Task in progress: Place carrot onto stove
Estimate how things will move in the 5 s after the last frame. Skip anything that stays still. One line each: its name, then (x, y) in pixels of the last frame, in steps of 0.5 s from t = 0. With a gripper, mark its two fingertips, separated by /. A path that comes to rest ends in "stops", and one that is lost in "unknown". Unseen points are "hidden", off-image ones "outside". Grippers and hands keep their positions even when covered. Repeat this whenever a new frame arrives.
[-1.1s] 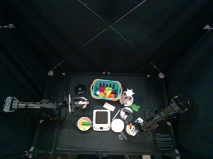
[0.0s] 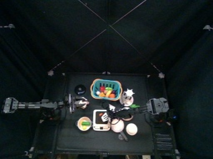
right gripper: (103, 119)/(102, 115) (102, 119)/(101, 115) (101, 118)/(102, 115) (99, 118)/(101, 116) (99, 117)/(101, 116) (98, 116)/(101, 116) (103, 121)/(103, 118) (106, 121)/(105, 118) (107, 119)/(107, 117) (105, 117)/(105, 116) (106, 117)/(106, 116)

